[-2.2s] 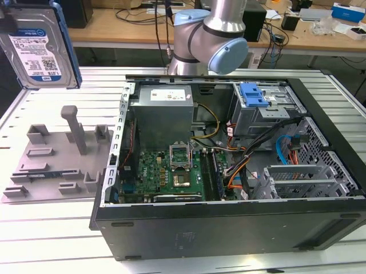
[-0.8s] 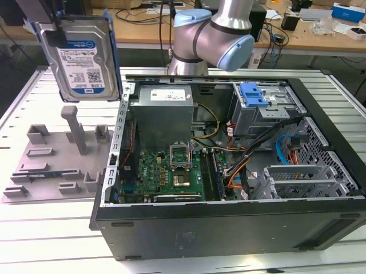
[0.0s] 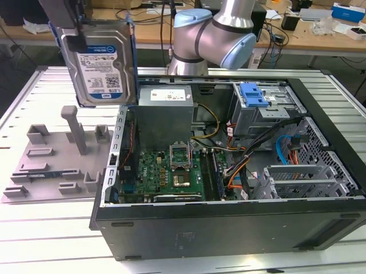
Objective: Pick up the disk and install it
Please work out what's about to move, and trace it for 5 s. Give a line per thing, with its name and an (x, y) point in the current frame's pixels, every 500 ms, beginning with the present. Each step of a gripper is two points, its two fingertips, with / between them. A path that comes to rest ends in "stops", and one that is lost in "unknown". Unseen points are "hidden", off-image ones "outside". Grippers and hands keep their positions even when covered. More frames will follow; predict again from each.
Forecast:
hard disk in blue caddy: (97, 64) (106, 67) (116, 71) (131, 77) (142, 81) (150, 85) (158, 88) (170, 92) (184, 95) (198, 99) (212, 103)
gripper: (80, 42)/(77, 50) (90, 44)/(87, 53) (99, 48)/(97, 57) (111, 54)/(109, 63) (122, 58)/(121, 68) (130, 62)/(129, 72) (138, 65)/(137, 76) (151, 68)/(152, 80) (180, 73)/(183, 84) (191, 76)/(194, 88) (197, 79)/(201, 91)

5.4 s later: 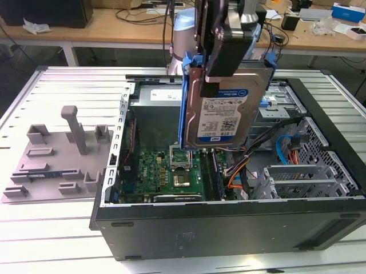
hard disk in blue caddy: (224, 106) (229, 107) (231, 108) (232, 108) (232, 108) (234, 108) (237, 109) (239, 108) stops
gripper: (202, 81)/(206, 94) (209, 84)/(213, 97) (211, 84)/(215, 97) (211, 84)/(216, 97) (211, 84)/(216, 97) (212, 84)/(215, 97) (215, 85)/(218, 97) (217, 85)/(220, 97) stops

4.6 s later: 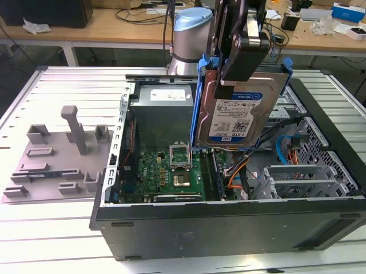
hard disk in blue caddy: (240, 107) (240, 107) (244, 108) (255, 110) (266, 112) (276, 113) (286, 115) (296, 118) (307, 121) (320, 123) (331, 124)
gripper: (218, 83)/(221, 96) (218, 83)/(221, 96) (219, 83)/(222, 96) (229, 87)/(232, 100) (243, 90)/(247, 103) (256, 91)/(261, 105) (265, 94)/(272, 108) (276, 96)/(283, 110) (289, 100)/(298, 114) (301, 102)/(311, 117) (316, 102)/(327, 117)

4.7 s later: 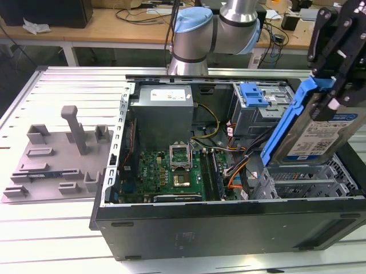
hard disk in blue caddy: (326, 123) (335, 124) (340, 125) (339, 126) (339, 127) (340, 128) (338, 129) (337, 129) (335, 129) stops
gripper: (310, 102)/(320, 117) (322, 103)/(333, 117) (323, 104)/(334, 118) (323, 104)/(334, 119) (323, 105)/(333, 120) (323, 107)/(334, 122) (324, 107)/(335, 122) (322, 107)/(333, 121) (317, 108)/(327, 123) stops

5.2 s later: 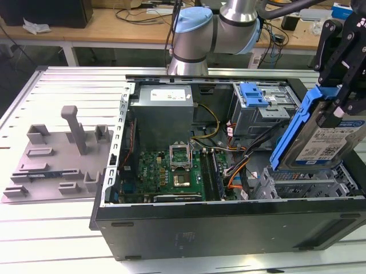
hard disk in blue caddy: (333, 129) (333, 129) (333, 129) (333, 130) (333, 132) (332, 133) (333, 135) (332, 137) (331, 138) (325, 147) (317, 157)
gripper: (316, 109)/(326, 124) (316, 109)/(326, 124) (316, 110)/(326, 124) (317, 111)/(327, 126) (316, 112)/(326, 127) (315, 114)/(325, 128) (315, 116)/(325, 130) (315, 117)/(325, 132) (315, 119)/(324, 133) (312, 123)/(320, 138) (308, 130)/(316, 145)

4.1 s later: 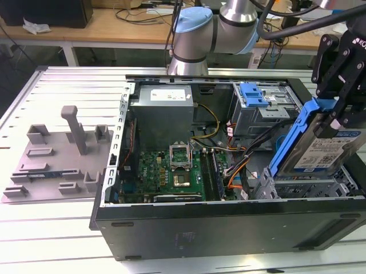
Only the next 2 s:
hard disk in blue caddy: (331, 139) (323, 149) (315, 159) (307, 169) (299, 179)
gripper: (314, 119)/(323, 134) (311, 124)/(320, 139) (307, 131)/(315, 146) (305, 136)/(312, 151) (302, 141)/(310, 155)

